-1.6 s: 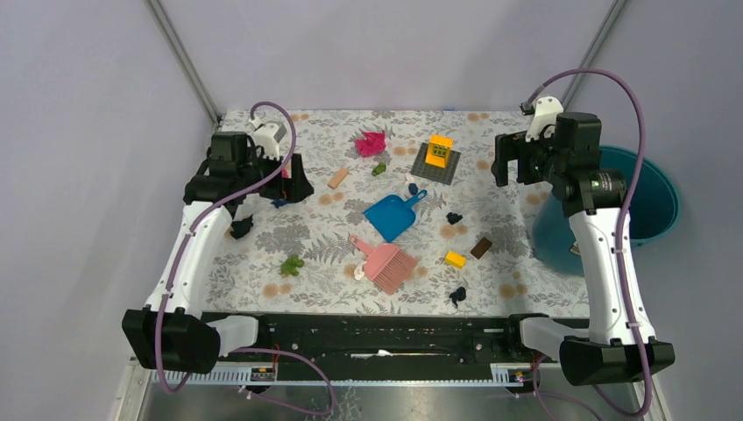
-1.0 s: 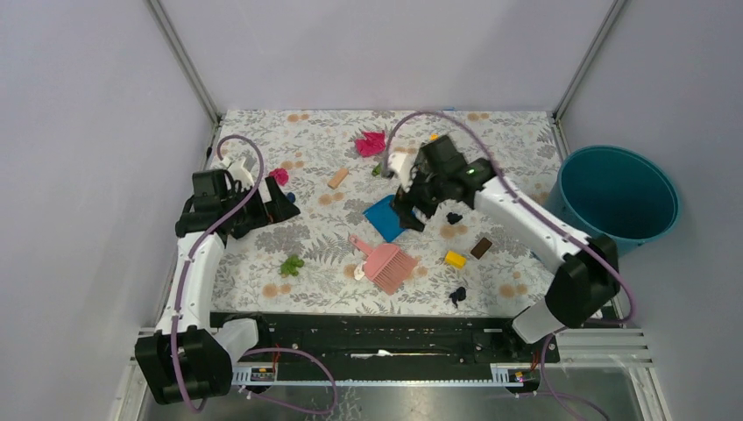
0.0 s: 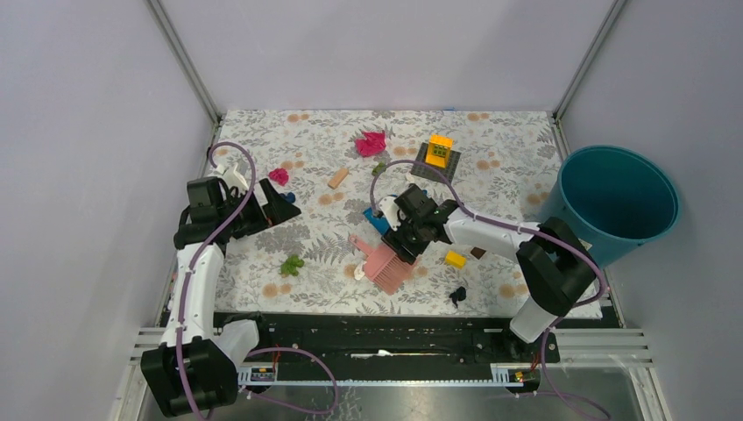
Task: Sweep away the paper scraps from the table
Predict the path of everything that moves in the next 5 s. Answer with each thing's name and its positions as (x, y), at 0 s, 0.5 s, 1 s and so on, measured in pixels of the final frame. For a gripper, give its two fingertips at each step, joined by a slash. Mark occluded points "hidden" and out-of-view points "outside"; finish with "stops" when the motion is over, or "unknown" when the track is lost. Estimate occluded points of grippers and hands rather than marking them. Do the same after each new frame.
pink hand brush: (384, 265) (385, 266) (386, 266) (388, 267) (390, 267) (398, 253) (397, 239) (395, 233) (396, 232) stops
robot's left gripper: (278, 219)/(300, 210) (281, 218)/(301, 208) (290, 219)/(308, 209) (326, 223)/(340, 224) (352, 235)/(360, 246) (362, 243)/(365, 249) (366, 243)/(366, 243) (364, 229)/(364, 229) (364, 217)/(367, 222) (370, 211)/(371, 212) (366, 211)/(367, 212)
robot's right gripper: (401, 259)/(411, 244) (404, 262)/(410, 253) (406, 256)/(406, 256) (407, 254)/(407, 254) (407, 256)/(407, 256) (416, 242)/(416, 242) (414, 242)/(419, 234) (397, 235)/(399, 216) (395, 227)/(395, 225) (386, 218)/(387, 217) (387, 220)/(387, 219)

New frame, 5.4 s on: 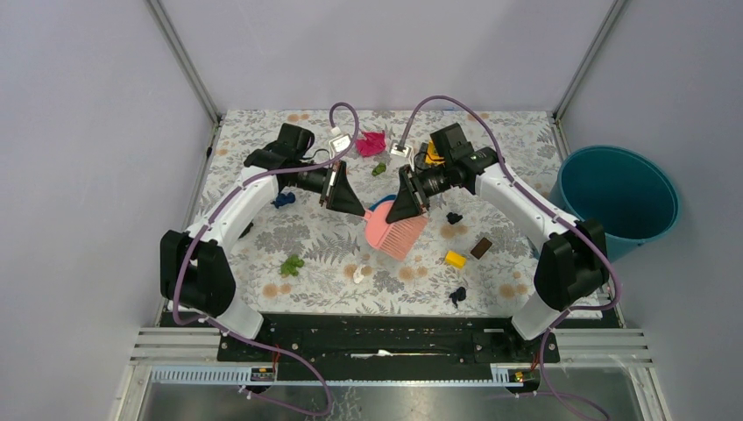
pink hand brush: (392, 228) (374, 229) (336, 225) (315, 223) (313, 224) (313, 225) (313, 225) (315, 222) (347, 236) (412, 270) (455, 291)
blue dustpan: (394, 215) (394, 215) (394, 215) (394, 215) (393, 217) (391, 222) (390, 223) (392, 215) (413, 180) (454, 126) (477, 111)
robot's left gripper: (365, 211)/(366, 212) (357, 217)/(357, 217) (318, 218)/(319, 218) (294, 214)/(296, 214) (293, 216)/(294, 216) (293, 218)/(295, 218) (294, 218)/(295, 218) (294, 218)/(295, 218) (317, 200)/(318, 200) (387, 235)/(387, 235) (452, 267)/(452, 268)
robot's right gripper: (387, 220)/(387, 219) (399, 199)/(404, 185) (420, 196)/(419, 182) (424, 199)/(419, 181) (428, 209)/(423, 193) (430, 219)/(427, 208) (426, 226)/(424, 215) (424, 222)/(424, 218) (443, 174)/(445, 170) (478, 150)/(483, 147) (496, 139)/(502, 137)

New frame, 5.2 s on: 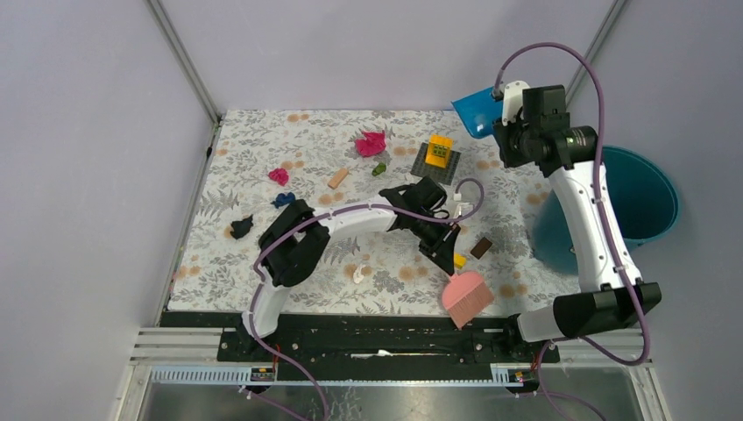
pink hand brush: (466, 297) (407, 267) (376, 226) (374, 172) (372, 162) (380, 171) (390, 178) (388, 179) (385, 178) (397, 182) (411, 189)
blue dustpan: (482, 114) (471, 140) (462, 176) (460, 220) (465, 229) (471, 227) (472, 225) (456, 219) (442, 214) (443, 220) (443, 226)
small black paper scrap: hidden (454, 217) hidden hidden (454, 217) (454, 217) (452, 216) (437, 209) (424, 201) (431, 210) (439, 219)
dark blue paper scrap: hidden (413, 188) (413, 188) (413, 188) (413, 188) (413, 188) (413, 190) (411, 199) (408, 207) (414, 214) (423, 222)
robot's left gripper: (452, 271)/(453, 272) (383, 248)/(385, 248) (362, 197)/(364, 197) (363, 162)/(364, 163) (361, 155)/(362, 156) (372, 152)/(374, 153) (396, 169)/(397, 170) (415, 193)/(416, 194) (378, 162)/(380, 164) (387, 160)/(388, 161) (430, 188)/(431, 189)
robot's right gripper: (503, 156)/(509, 153) (500, 183)/(506, 181) (483, 192)/(488, 189) (497, 231)/(500, 227) (505, 240)/(507, 235) (527, 236)/(529, 231) (507, 230)/(509, 226) (485, 227)/(487, 223) (472, 230)/(475, 227) (476, 234)/(480, 231) (476, 235)/(479, 232)

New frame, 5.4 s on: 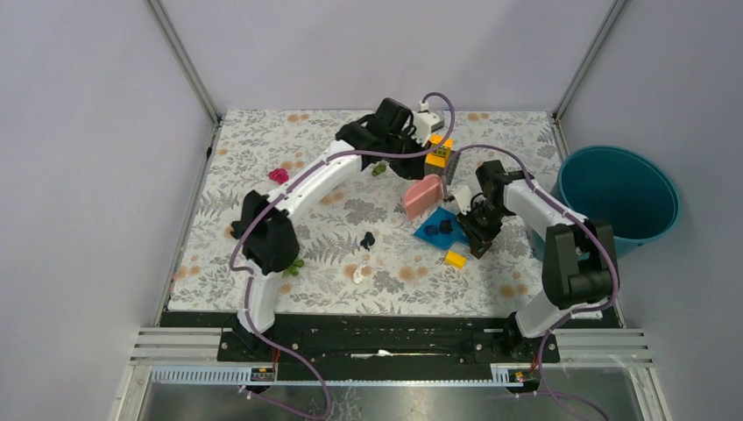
pink hand brush: (423, 194) (355, 192) (327, 226) (368, 228) (368, 185) (358, 211) (352, 242) (355, 239) (359, 203) (352, 165) (357, 183)
blue dustpan: (443, 230) (433, 226) (414, 247) (396, 247) (404, 252) (398, 259) (390, 267) (381, 266) (382, 252) (395, 225) (400, 232)
black paper scrap: (367, 241) (367, 241) (367, 241) (386, 238) (397, 247) (390, 254) (382, 262) (379, 261) (388, 248) (403, 226) (407, 234)
small black paper scrap: (446, 226) (437, 218) (413, 240) (399, 240) (409, 245) (403, 251) (395, 258) (389, 257) (394, 243) (409, 218) (413, 226)
dark blue paper scrap: (431, 229) (420, 227) (399, 252) (385, 255) (390, 261) (383, 268) (375, 276) (368, 275) (370, 258) (383, 229) (388, 237)
white paper scrap: (360, 274) (360, 274) (360, 274) (360, 274) (360, 274) (360, 274) (361, 274) (360, 273) hidden (368, 224) (373, 231)
robot's left gripper: (422, 175)/(423, 176) (355, 175)/(357, 176) (324, 210)/(326, 210) (360, 207)/(362, 207) (360, 166)/(362, 167) (319, 214)/(321, 215) (332, 240)/(334, 241) (347, 220)/(349, 220) (350, 186)/(352, 186) (342, 148)/(343, 149) (333, 173)/(335, 174)
robot's right gripper: (473, 251)/(476, 248) (466, 245)/(468, 241) (452, 256)/(453, 251) (433, 256)/(434, 251) (441, 262)/(442, 258) (455, 265)/(455, 260) (442, 284)/(442, 278) (417, 275)/(418, 270) (425, 262)/(427, 257) (433, 243)/(436, 238) (453, 262)/(455, 257)

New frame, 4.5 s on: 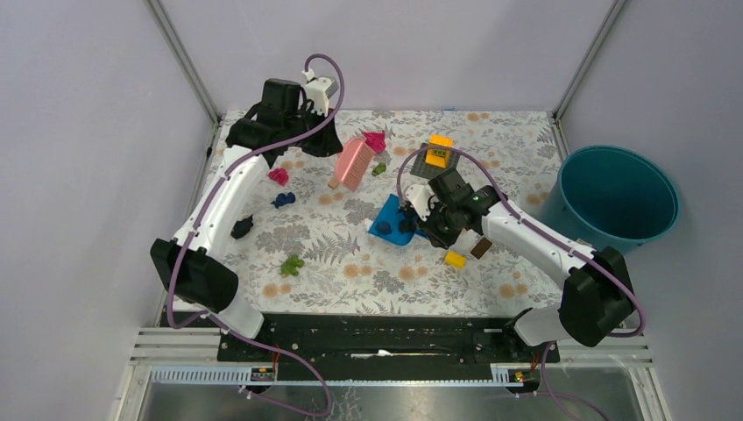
pink hand brush: (352, 162) (358, 186) (367, 214) (370, 205) (366, 207) (373, 220) (380, 201) (374, 170) (354, 141) (327, 138) (334, 146)
blue dustpan: (396, 222) (401, 232) (403, 240) (401, 244) (399, 244) (399, 244) (397, 232) (396, 214) (400, 190) (430, 146) (529, 116)
black paper scrap: (404, 224) (408, 235) (410, 242) (408, 245) (406, 247) (406, 247) (405, 236) (404, 220) (409, 199) (436, 160) (530, 129)
small black paper scrap: (410, 216) (413, 227) (415, 234) (412, 237) (411, 237) (411, 237) (410, 228) (410, 212) (417, 191) (445, 151) (538, 123)
dark blue paper scrap: (384, 227) (388, 238) (391, 245) (388, 249) (387, 250) (388, 249) (387, 239) (386, 222) (390, 198) (417, 155) (512, 120)
white paper scrap: (368, 224) (374, 232) (378, 239) (378, 239) (377, 238) (387, 236) (393, 221) (392, 200) (398, 176) (426, 138) (523, 108)
robot's left gripper: (340, 147)/(342, 148) (334, 178)/(336, 179) (359, 204)/(361, 204) (365, 193)/(366, 193) (353, 177)/(355, 177) (372, 209)/(374, 209) (373, 191)/(375, 192) (372, 154)/(373, 155) (354, 129)/(356, 130) (318, 127)/(320, 127) (324, 132)/(326, 133)
robot's right gripper: (434, 244)/(437, 239) (454, 263)/(456, 258) (443, 258)/(446, 253) (440, 262)/(442, 258) (437, 261)/(440, 257) (437, 261)/(440, 257) (438, 252)/(441, 248) (431, 239)/(434, 235) (435, 226)/(439, 222) (458, 185)/(462, 181) (545, 163)/(552, 161)

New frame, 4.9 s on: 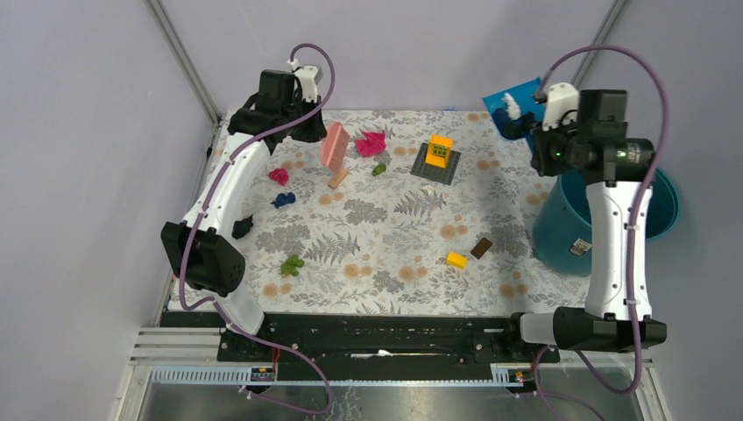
pink hand brush: (333, 145) (338, 151) (345, 156) (347, 159) (348, 163) (347, 163) (348, 163) (382, 169) (423, 176) (400, 189) (375, 197)
blue dustpan: (518, 113) (622, 138) (643, 192) (646, 186) (644, 172) (638, 86) (501, 85) (483, 131) (484, 171) (480, 171) (477, 166)
black paper scrap: (520, 127) (618, 151) (644, 202) hidden hidden hidden hidden hidden hidden hidden hidden
small black paper scrap: (527, 120) (632, 149) (655, 190) hidden hidden hidden hidden hidden hidden hidden hidden
dark blue paper scrap: (502, 117) (605, 137) (635, 194) hidden hidden hidden hidden hidden hidden hidden hidden
white paper scrap: (511, 106) (622, 129) (641, 184) (616, 178) hidden hidden hidden hidden hidden hidden hidden
robot's left gripper: (323, 132)/(325, 132) (328, 137)/(330, 137) (334, 140)/(335, 141) (336, 143)/(338, 143) (336, 147)/(338, 147) (335, 147)/(337, 147) (337, 147)/(339, 147) (386, 144)/(388, 144) (416, 158)/(418, 158) (401, 179)/(402, 179) (358, 194)/(359, 193)
robot's right gripper: (533, 163)/(540, 161) (628, 192)/(637, 192) (683, 235)/(693, 232) (710, 218)/(714, 210) (738, 180)/(741, 171) (689, 127)/(697, 121) (524, 125)/(529, 121) (494, 200)/(499, 197) (510, 210)/(516, 207) (506, 211)/(511, 208) (503, 200)/(508, 197)

